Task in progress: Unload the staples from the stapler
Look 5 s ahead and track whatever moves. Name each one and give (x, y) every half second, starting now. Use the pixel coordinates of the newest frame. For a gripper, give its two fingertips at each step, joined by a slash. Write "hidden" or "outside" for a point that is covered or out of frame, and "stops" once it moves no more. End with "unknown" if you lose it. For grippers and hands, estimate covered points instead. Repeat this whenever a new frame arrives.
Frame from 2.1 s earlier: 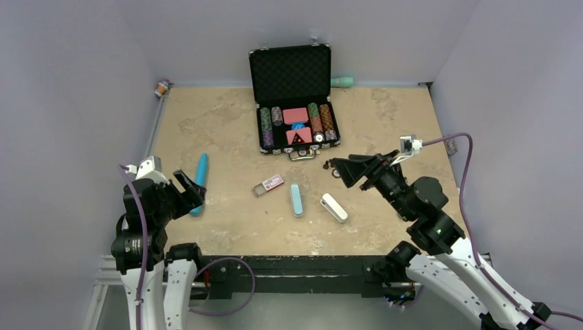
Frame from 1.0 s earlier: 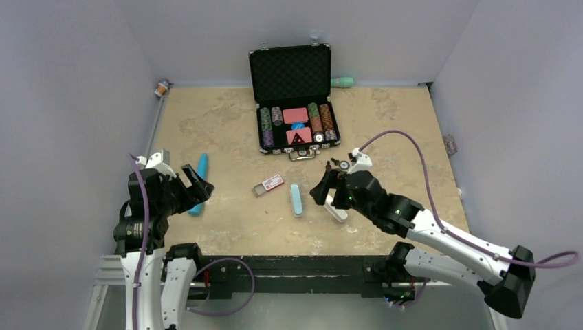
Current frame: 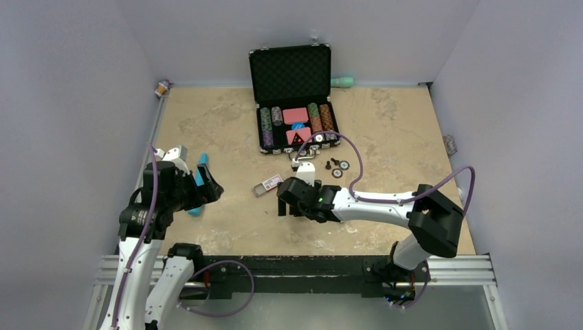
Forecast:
light blue stapler: hidden hidden hidden hidden hidden (286, 185) (284, 187) (277, 189) (269, 181) (257, 184) (245, 187)
robot's left gripper: (197, 196)/(222, 189) (197, 196)/(222, 189) (197, 196)/(222, 189) (197, 196)/(222, 189) (198, 196)/(223, 189) (198, 193)/(223, 187) (200, 192)/(225, 187) (214, 189)/(236, 190) (241, 175)/(248, 187) (242, 175)/(241, 201) (240, 172)/(240, 195)
robot's right gripper: (282, 206)/(306, 204) (286, 207)/(307, 204) (289, 206)/(306, 203) (294, 206)/(301, 205) (290, 200)/(297, 199) (284, 196)/(291, 195) (278, 197)/(285, 195) (275, 200)/(280, 198) (265, 191)/(269, 186) (256, 198)/(257, 193) (239, 201)/(239, 196)

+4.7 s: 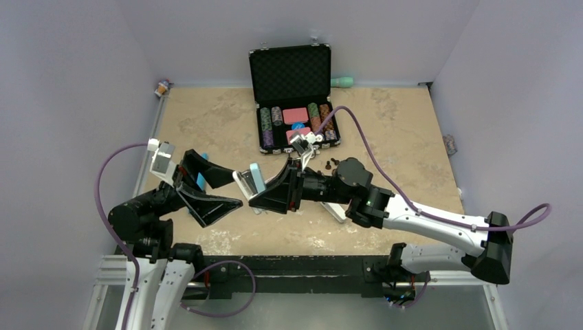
light blue stapler: (252, 187) (239, 188) (232, 189) (230, 190) (236, 190) (243, 192) (250, 194) (261, 202) (274, 206) (281, 204) (282, 202)
robot's left gripper: (241, 173)/(241, 199) (237, 173)/(239, 195) (233, 174)/(235, 189) (232, 175)/(232, 182) (232, 174)/(234, 180) (234, 177)/(238, 180) (240, 176)/(244, 175) (258, 191)/(265, 190) (274, 194)/(281, 196) (279, 188)/(286, 190) (279, 186)/(287, 188)
robot's right gripper: (250, 201)/(251, 196) (235, 200)/(236, 195) (233, 204)/(234, 199) (230, 206)/(231, 200) (228, 210)/(234, 192) (251, 199)/(267, 188) (278, 195)/(297, 188) (283, 191)/(297, 188) (295, 183)/(295, 183) (288, 191)/(288, 191) (287, 194)/(287, 194)

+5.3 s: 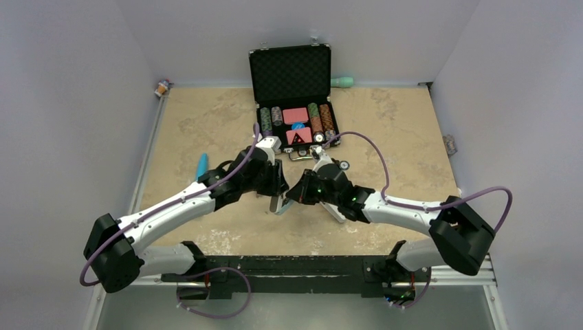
light blue stapler: (282, 201) (281, 197) (273, 184) (266, 183) (268, 188) (273, 188) (274, 188) (274, 188) (273, 187) (275, 183) (292, 173)
robot's left gripper: (279, 184)/(287, 186) (280, 178)/(288, 180) (269, 167)/(278, 169) (264, 167)/(272, 170) (269, 175)/(274, 179) (274, 172)/(277, 176) (275, 172)/(278, 176) (275, 171)/(278, 176) (275, 171)/(277, 175) (252, 171)/(267, 179) (193, 187)/(221, 190)
robot's right gripper: (287, 194)/(287, 194) (289, 202)/(289, 202) (290, 204)/(299, 205) (288, 199)/(298, 195) (292, 209)/(292, 193) (278, 213)/(275, 193) (269, 205)/(268, 189) (266, 204)/(265, 191) (263, 202)/(262, 195) (261, 203)/(262, 198) (268, 204)/(273, 201)

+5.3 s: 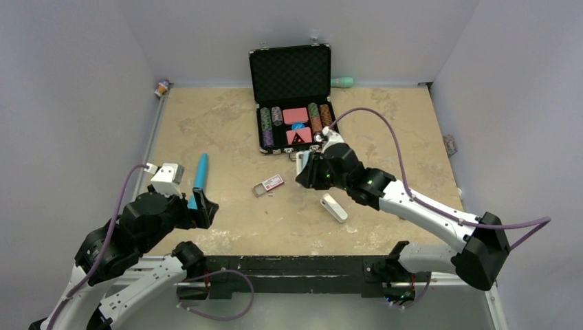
light blue stapler: (303, 166) (341, 165) (358, 179) stops
robot's right gripper: (298, 179)/(305, 178) (345, 167)/(353, 169) (353, 180)/(360, 183) (339, 178)/(363, 186) (314, 182)/(340, 181) (311, 187)/(336, 185) (309, 204)/(335, 203) (311, 206)/(337, 206) (318, 206)/(344, 209) (316, 211)/(339, 213) (321, 216)/(336, 216)

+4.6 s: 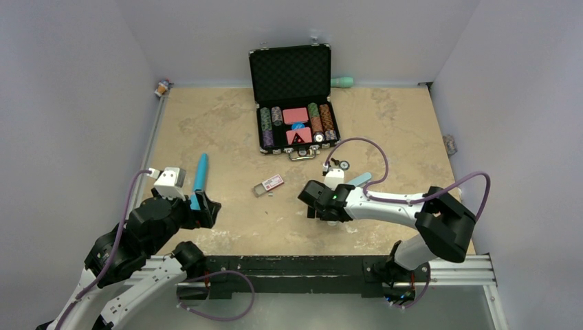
white stapler: hidden hidden hidden hidden hidden hidden (313, 185) (296, 187) (281, 198) (267, 211) (256, 215)
robot's left gripper: (191, 200)/(219, 203) (192, 200)/(219, 203) (192, 200)/(219, 203) (192, 200)/(219, 203) (192, 200)/(219, 203) (192, 200)/(219, 203) (192, 200)/(220, 203) (195, 200)/(222, 204) (218, 200)/(238, 212) (248, 201)/(250, 230) (253, 199)/(256, 223)
robot's right gripper: (316, 211)/(338, 213) (321, 216)/(336, 217) (323, 219)/(337, 221) (324, 218)/(339, 221) (325, 220)/(336, 222) (327, 219)/(335, 220) (309, 201)/(318, 201) (292, 200)/(298, 198) (278, 218)/(280, 213) (272, 232)/(271, 225) (257, 240)/(256, 233)

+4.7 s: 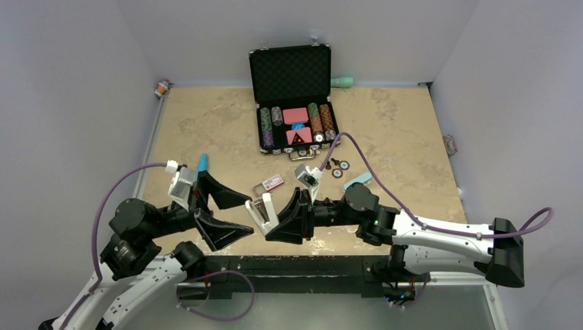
white stapler: (262, 213) (252, 216) (245, 217) (247, 214) (251, 211) (258, 216) (262, 218) stops
robot's left gripper: (251, 198)/(253, 227) (252, 199)/(255, 219) (249, 200)/(252, 216) (248, 204)/(250, 213) (242, 198)/(248, 201) (251, 202)/(258, 204) (256, 206)/(264, 207) stops
robot's right gripper: (266, 236)/(265, 229) (252, 242)/(252, 234) (251, 240)/(251, 233) (250, 237)/(251, 229) (270, 223)/(282, 211) (279, 217)/(291, 211) (275, 217)/(275, 217) (276, 200)/(276, 200) (272, 203)/(272, 203) stops

